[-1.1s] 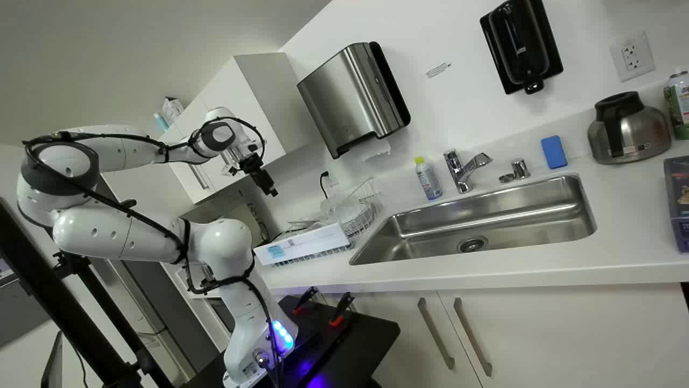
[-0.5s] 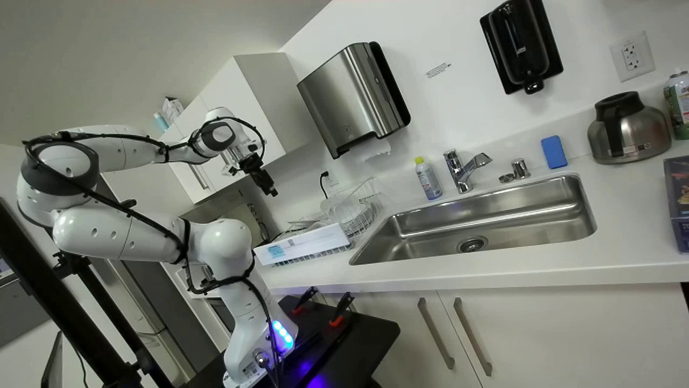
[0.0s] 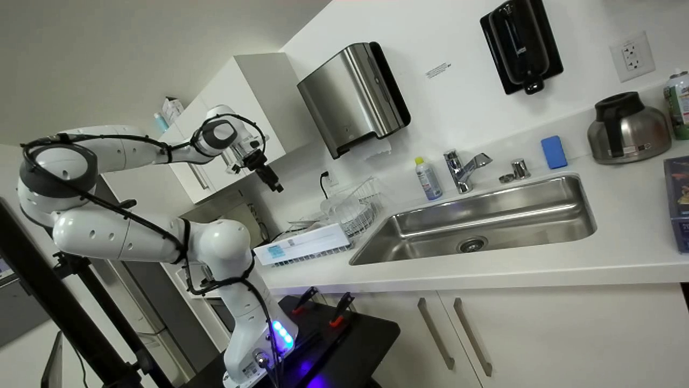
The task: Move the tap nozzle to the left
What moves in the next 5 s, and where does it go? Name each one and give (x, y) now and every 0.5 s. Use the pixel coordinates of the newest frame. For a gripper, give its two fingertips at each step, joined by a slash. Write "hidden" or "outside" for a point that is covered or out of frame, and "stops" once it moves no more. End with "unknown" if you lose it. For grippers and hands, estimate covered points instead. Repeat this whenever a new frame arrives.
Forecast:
gripper: (282, 190)/(275, 190) (304, 173)/(302, 172) (305, 173)/(303, 172) (340, 167)/(342, 162) (380, 153)/(381, 147) (384, 152)/(385, 147) (423, 139)/(421, 138) (453, 126)/(450, 130) (458, 124)/(454, 127) (474, 132)/(468, 134) (485, 139)/(482, 140)

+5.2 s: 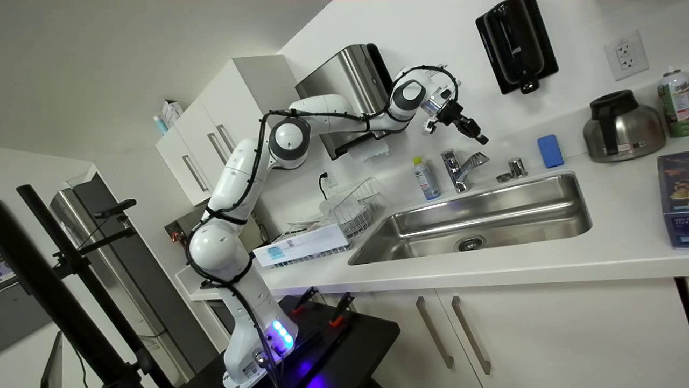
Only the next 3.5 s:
chrome tap nozzle: (472, 166) (472, 166) (466, 168) (459, 171) (451, 174) (446, 177) stops
gripper: (486, 142)/(485, 142) (486, 151)/(486, 151) (479, 158)/(479, 158) (470, 166)/(470, 166) (456, 168)/(456, 168) (444, 170)/(443, 170) (439, 157)/(439, 157) (428, 129)/(427, 130)

